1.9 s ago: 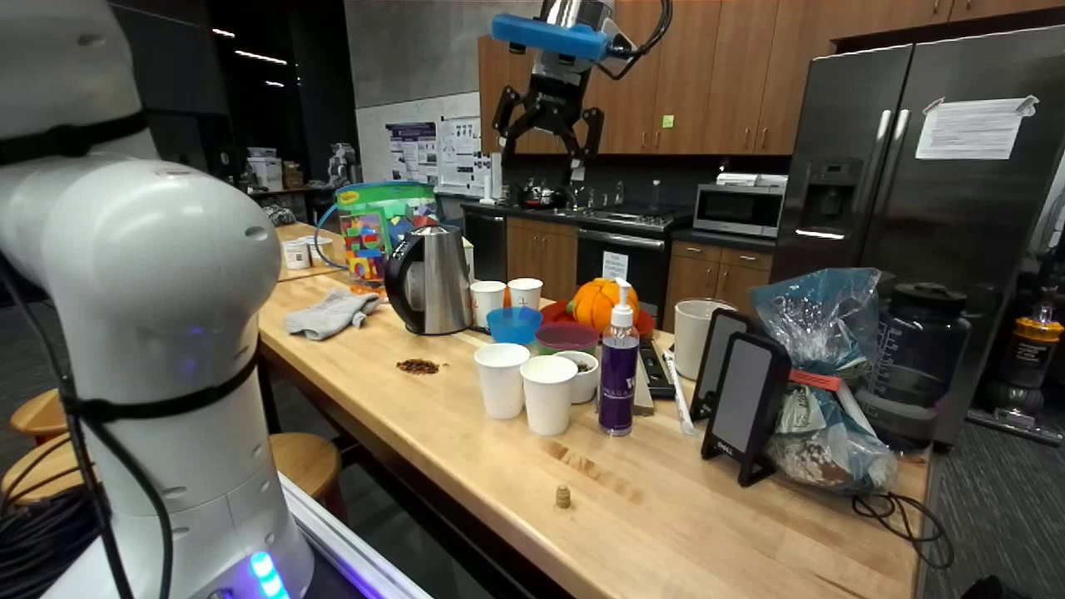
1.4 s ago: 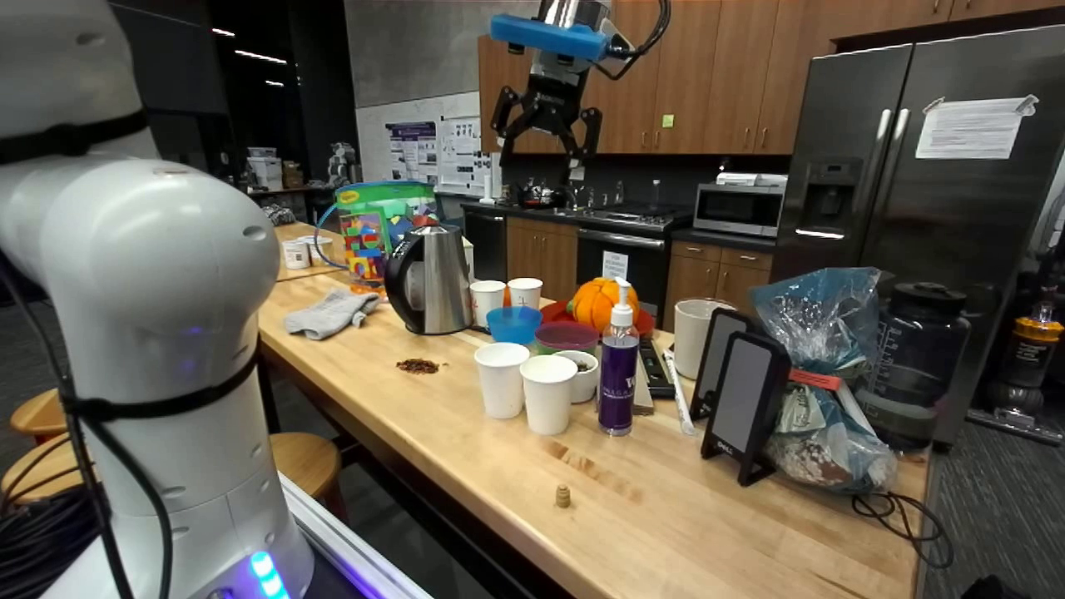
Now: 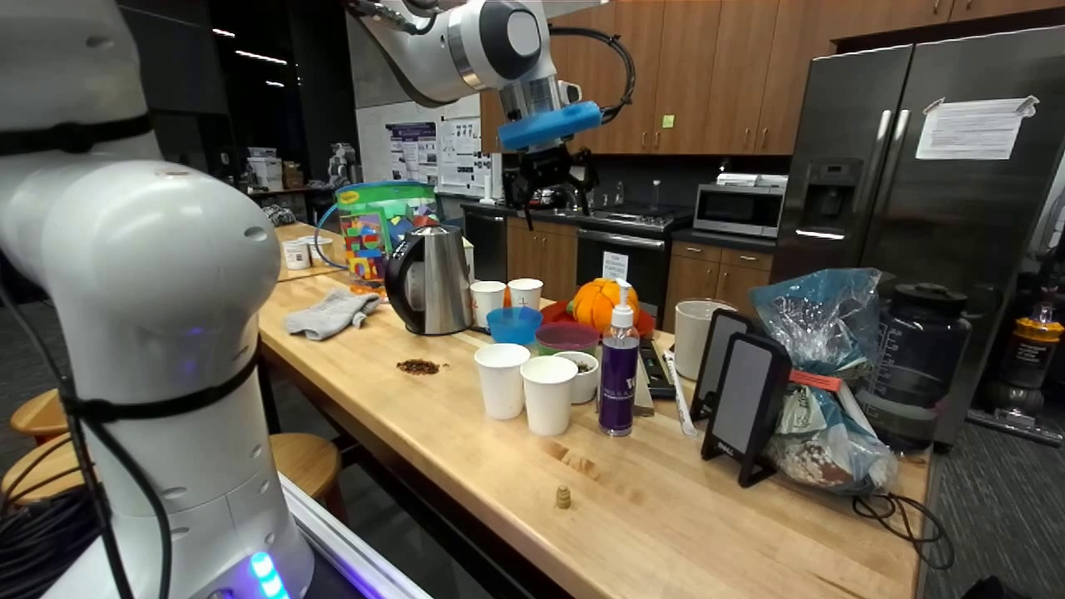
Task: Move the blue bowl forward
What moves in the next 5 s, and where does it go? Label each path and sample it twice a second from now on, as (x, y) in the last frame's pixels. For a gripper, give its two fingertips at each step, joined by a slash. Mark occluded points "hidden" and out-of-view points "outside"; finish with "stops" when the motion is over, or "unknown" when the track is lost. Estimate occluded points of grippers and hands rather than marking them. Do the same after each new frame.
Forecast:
gripper: (584, 216)/(535, 230) (585, 225)/(538, 237) (596, 228)/(548, 239) (589, 236)/(542, 246) (566, 246)/(520, 255) (553, 254)/(506, 264) (559, 260)/(517, 272) (565, 262)/(522, 276) (550, 244)/(501, 256) (511, 259)/(463, 264) (498, 280)/(452, 281)

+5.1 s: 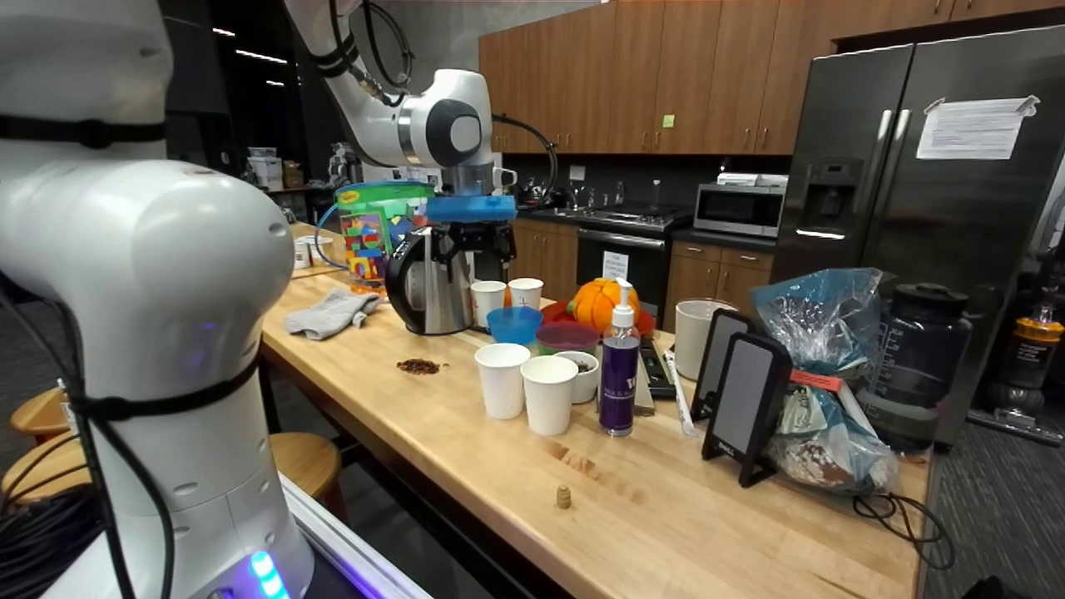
gripper: (500, 281)/(454, 283) (512, 294)/(467, 296) (509, 292)/(466, 297) (494, 289)/(455, 297) (495, 300)/(460, 314) (498, 312)/(464, 327) (505, 325)/(469, 339) (515, 331)/(478, 343) (501, 329)/(463, 337) (487, 321)/(449, 328) (486, 330)/(447, 336)

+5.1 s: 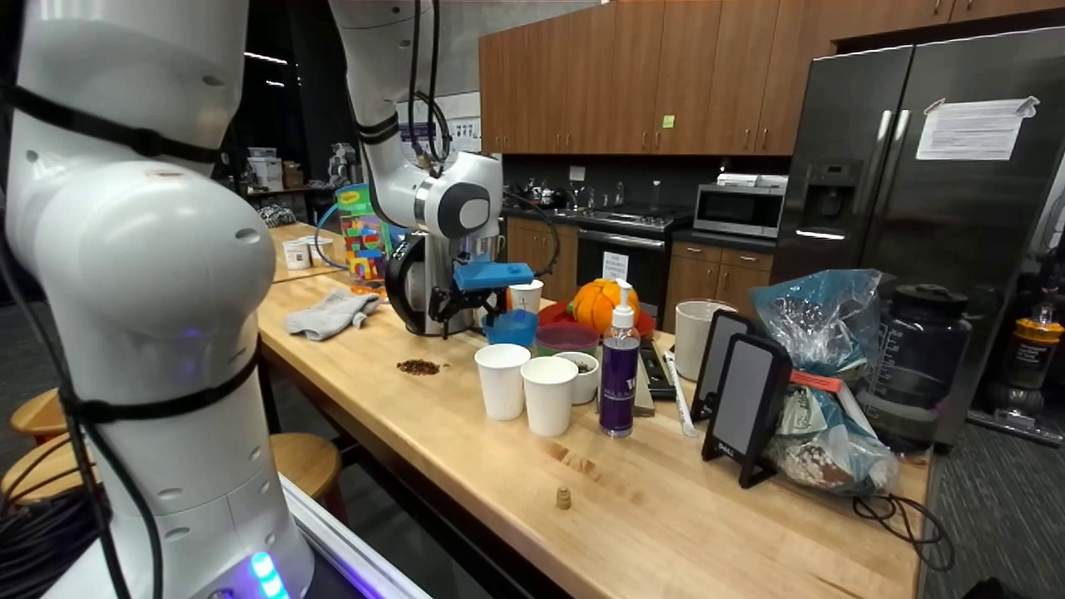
blue bowl: (509, 329) (504, 335) (496, 341) (489, 351) (481, 362) stops
gripper: (487, 332)/(447, 337) (489, 342)/(447, 346) (488, 349)/(442, 350) (481, 364)/(433, 364) (474, 378)/(423, 375) (469, 388)/(417, 386) (496, 364)/(445, 371) (513, 314)/(465, 327) (529, 260)/(481, 275) (529, 212)/(480, 229) (515, 199)/(468, 216)

